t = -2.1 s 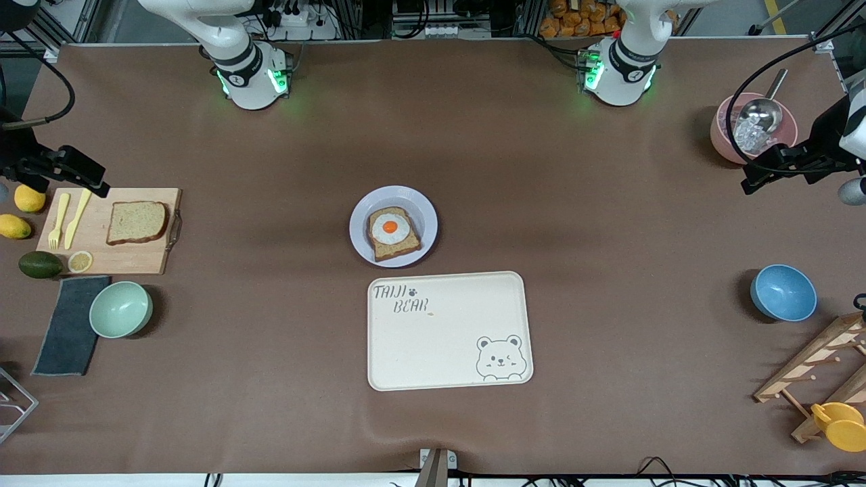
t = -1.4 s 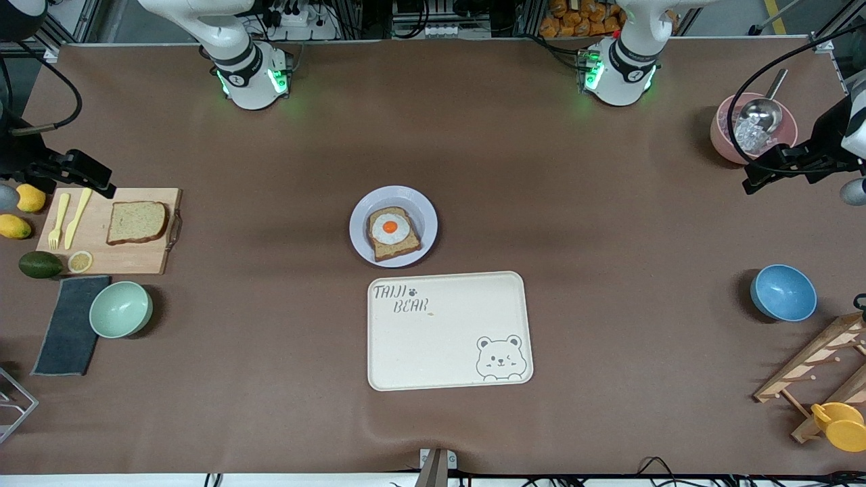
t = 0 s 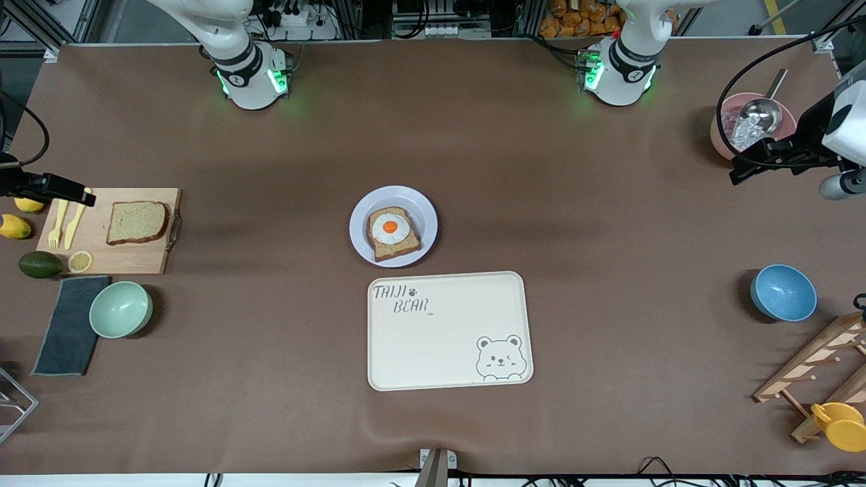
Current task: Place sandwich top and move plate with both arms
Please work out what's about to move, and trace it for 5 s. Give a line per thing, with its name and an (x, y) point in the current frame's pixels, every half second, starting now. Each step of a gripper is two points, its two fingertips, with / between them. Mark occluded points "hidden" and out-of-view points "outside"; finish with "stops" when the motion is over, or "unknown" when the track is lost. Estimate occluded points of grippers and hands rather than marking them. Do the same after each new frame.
robot's right gripper: (51, 199)/(92, 201) (46, 193)/(83, 194) (46, 196)/(78, 195) (55, 211)/(85, 205) (77, 229)/(101, 221) (86, 232)/(109, 224) (99, 229)/(114, 224) (104, 230)/(117, 225) (114, 228)/(118, 227) stops

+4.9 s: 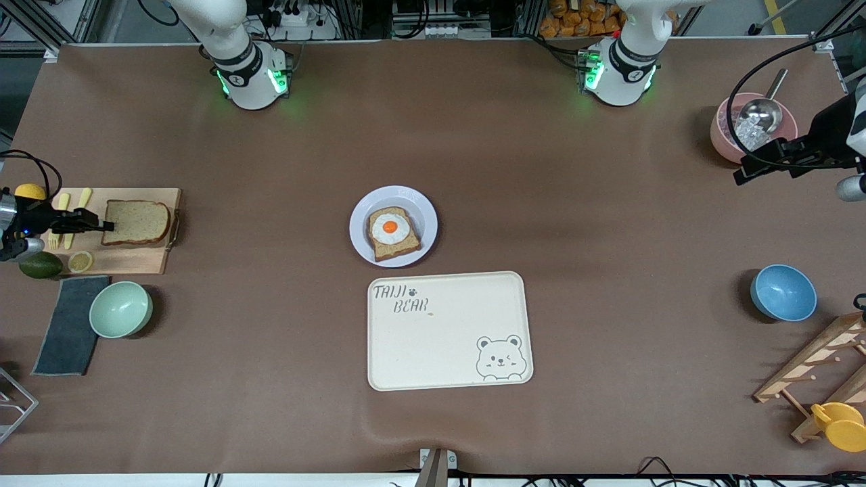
plain bread slice: (137, 222) (174, 225) (211, 228) (252, 231) (307, 240) (358, 241) (389, 229) (398, 224) stops
robot's left gripper: (738, 181)/(787, 173) (700, 201)/(745, 196) (655, 221)/(697, 216) (614, 230)/(649, 224) (587, 226)/(619, 219) (562, 233)/(592, 225) (546, 247)/(574, 238) (538, 250)/(566, 241) (534, 252)/(562, 243) (527, 253)/(555, 245) (520, 252)/(546, 242)
robot's right gripper: (111, 228)/(112, 227) (128, 225)/(129, 225) (169, 234)/(171, 233) (228, 238)/(230, 238) (280, 247)/(282, 246) (339, 248)/(341, 247) (366, 231)/(368, 231) (373, 228)/(375, 228) (367, 230)/(378, 228) (362, 234)/(376, 232) (325, 240)/(339, 238)

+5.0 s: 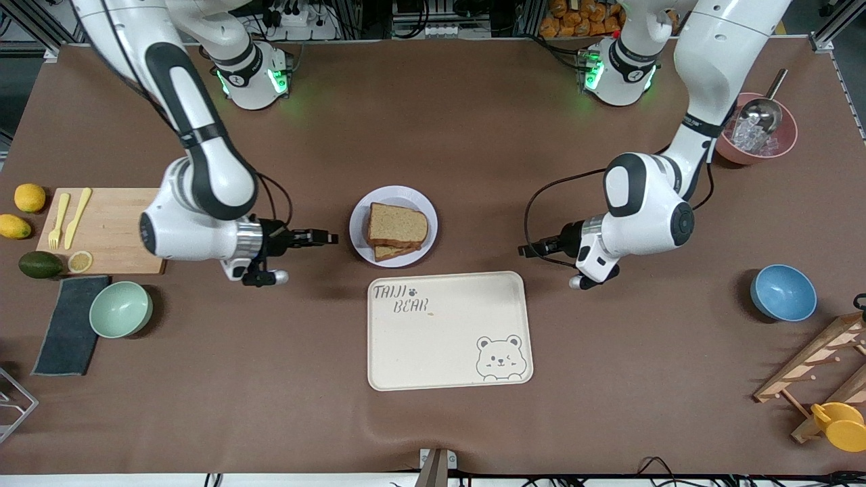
robot's left gripper: (519, 251)/(545, 242) (496, 239)/(517, 232) (482, 233)/(497, 228) (464, 222)/(478, 219) (458, 219)/(470, 221) (444, 219)/(456, 225) (431, 223)/(439, 228) (428, 223)/(432, 227) stops
robot's right gripper: (323, 240)/(337, 238) (254, 248)/(273, 246) (180, 259)/(208, 248) (123, 240)/(159, 228) (87, 202)/(132, 193) (40, 198)/(95, 190) (30, 197)/(92, 191) (30, 192)/(92, 186) (32, 188)/(93, 184) stops

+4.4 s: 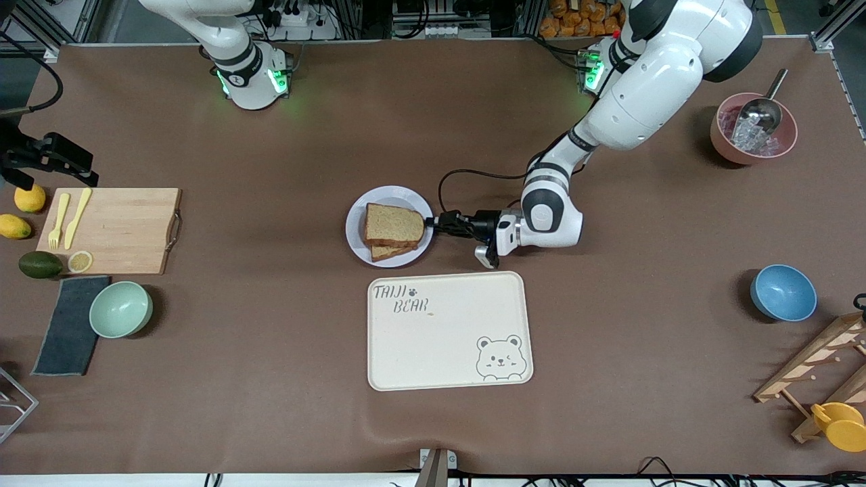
plain bread slice: (394, 225) (393, 228) (393, 232) (392, 235) (406, 259) (426, 273) (452, 298) (461, 311) (467, 320) stops
round white plate: (390, 226) (389, 229) (388, 233) (387, 237) (400, 259) (420, 272) (446, 297) (455, 310) (461, 319) stops
bread slice with fried egg: (390, 234) (389, 238) (389, 242) (388, 246) (403, 269) (423, 284) (450, 310) (459, 322) (464, 330) stops
robot's left gripper: (425, 222)/(428, 225) (426, 223)/(427, 224) (425, 224)/(426, 225) (427, 231)/(427, 232) (443, 250)/(443, 250) (465, 262)/(465, 263) (493, 285)/(493, 285) (503, 303)/(504, 303) (501, 305)/(501, 305) (503, 304)/(504, 306) (515, 300)/(518, 304)

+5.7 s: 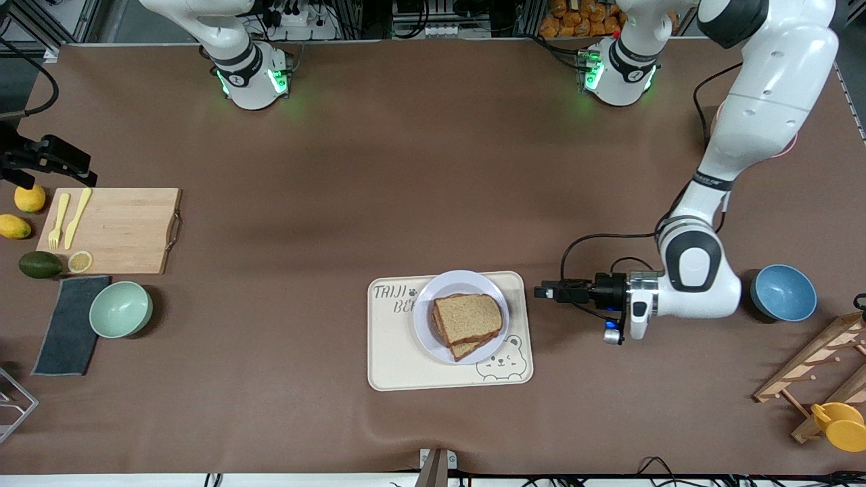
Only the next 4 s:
robot's left gripper: (535, 292)/(542, 285) (566, 258)/(586, 254) (616, 199)/(653, 196) (674, 162)/(732, 157) (712, 166)/(770, 159) (720, 170)/(779, 162) (733, 171)/(792, 163) (733, 171)/(793, 163) (740, 172)/(799, 163)

